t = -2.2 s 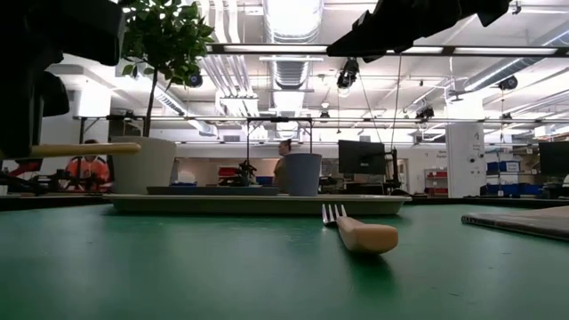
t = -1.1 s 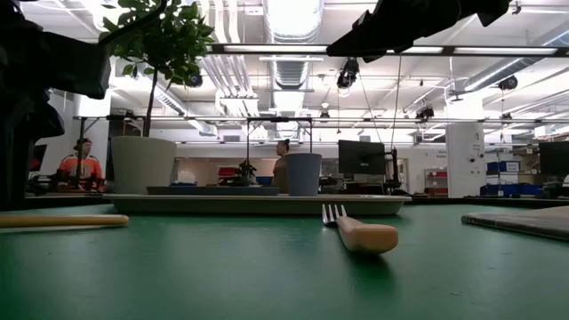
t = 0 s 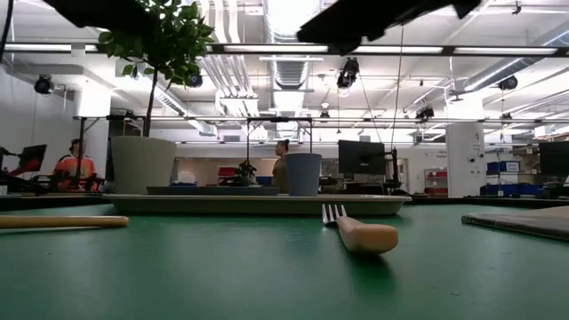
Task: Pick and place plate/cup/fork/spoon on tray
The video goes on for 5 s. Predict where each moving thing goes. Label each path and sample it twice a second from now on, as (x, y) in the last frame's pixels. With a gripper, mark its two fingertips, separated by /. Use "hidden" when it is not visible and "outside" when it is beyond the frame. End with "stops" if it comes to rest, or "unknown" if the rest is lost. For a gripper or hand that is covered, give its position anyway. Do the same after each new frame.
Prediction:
spoon with wooden handle: (49, 221) (49, 221) (49, 221) (49, 221) (49, 221) (49, 221) (49, 221) (49, 221) (51, 223) (76, 171) (169, 125)
robot's left gripper: (152, 36)/(152, 30) (141, 50)/(142, 47) (132, 72)/(134, 68) (132, 70)/(133, 65) (133, 64)/(134, 60) stops
robot's right gripper: (300, 34)/(298, 37) (209, 58)/(208, 61) (113, 79)/(115, 83) (35, 115)/(39, 117) outside/(2, 146) outside outside outside outside/(3, 240) (52, 170)/(56, 171) (187, 130)/(190, 132)

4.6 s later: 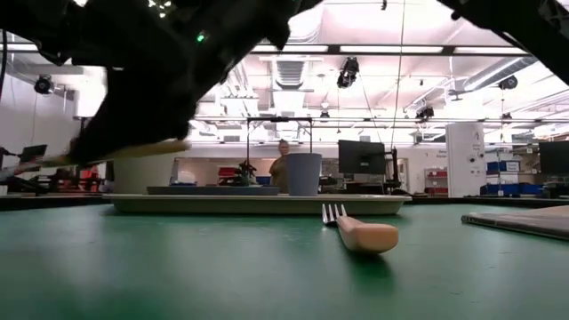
spoon with wooden handle: (82, 157) (190, 116) (262, 100) (296, 142) (318, 161) (338, 175) hidden hidden hidden (336, 190) hidden
robot's right gripper: (83, 160)/(87, 161) (205, 118)/(207, 119) (265, 103)/(268, 104) (295, 142)/(299, 143) (321, 174)/(325, 175) (342, 181)/(347, 183) (342, 181)/(350, 185) (332, 168)/(349, 173) (312, 165)/(313, 165) (322, 202)/(322, 202) (335, 201)/(335, 201)

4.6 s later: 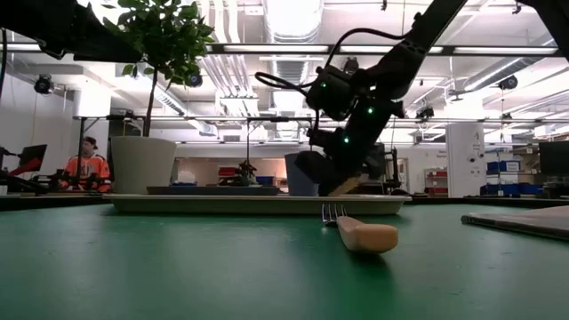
spoon with wooden handle: (336, 190) hidden hidden hidden hidden hidden hidden hidden hidden hidden (365, 192)
robot's right gripper: (323, 202)/(323, 202) (337, 199)/(337, 199) (321, 193)/(321, 193) (327, 199)/(327, 199) (328, 204)/(328, 204) (340, 209)/(340, 209) (338, 200)/(338, 200) (340, 201)/(340, 201) (344, 194)/(344, 194) (336, 200)/(336, 200) (344, 201)/(344, 201)

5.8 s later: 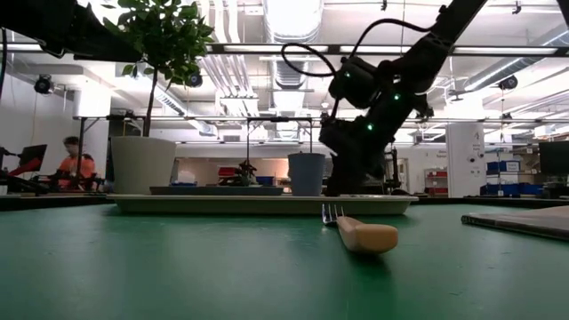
fork with wooden handle: (358, 230) (358, 230) (358, 230) (358, 230) (358, 230) (358, 230) (358, 230) (358, 230) (393, 225) (373, 206) (352, 188)
robot's right gripper: (328, 197)/(328, 197) (342, 203)/(342, 203) (340, 164)/(340, 164) (309, 87)/(309, 87) (355, 116)/(355, 116) (396, 179)/(403, 181) (322, 185)/(365, 195) (334, 227)/(361, 229) (348, 223)/(350, 223) (303, 111)/(305, 112) (324, 144)/(326, 144)

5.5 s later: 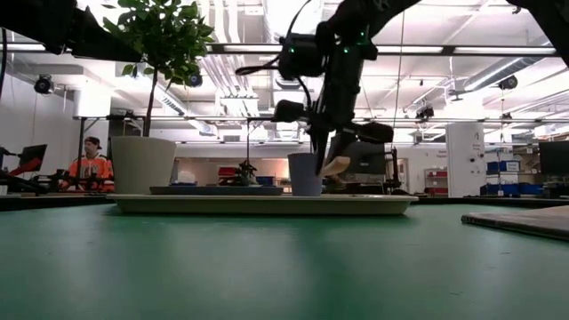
robot's left gripper: (134, 57)/(136, 56) (134, 57)/(136, 56) (134, 57)/(136, 56) (134, 56)/(136, 56) (134, 56)/(136, 56) (134, 56)/(136, 56) (129, 70)/(127, 66) outside outside outside (97, 36)/(97, 36)
robot's right gripper: (323, 175)/(325, 175) (324, 192)/(325, 193) (324, 193)/(331, 195) (324, 180)/(335, 183) (321, 162)/(325, 162) (343, 188)/(343, 188) (315, 166)/(315, 166) (363, 91)/(363, 91) (412, 67)/(412, 67) (439, 61)/(439, 61) (464, 12)/(464, 12)

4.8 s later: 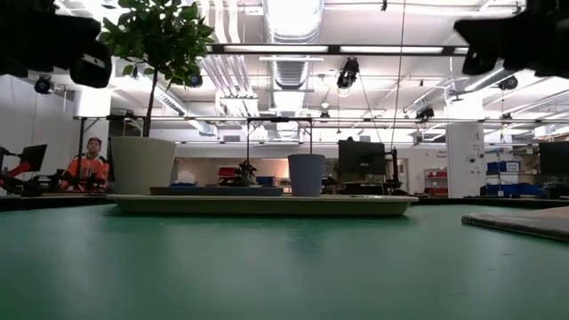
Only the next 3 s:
robot's left gripper: (91, 23)/(91, 23) (106, 44)/(106, 44) (108, 59)/(108, 59) (109, 73)/(109, 73) (110, 85)/(110, 85) (110, 96)/(110, 96) (109, 103)/(109, 103)
robot's right gripper: (454, 33)/(454, 33) (471, 4)/(471, 4) (462, 56)/(462, 56) (464, 75)/(464, 75) stops

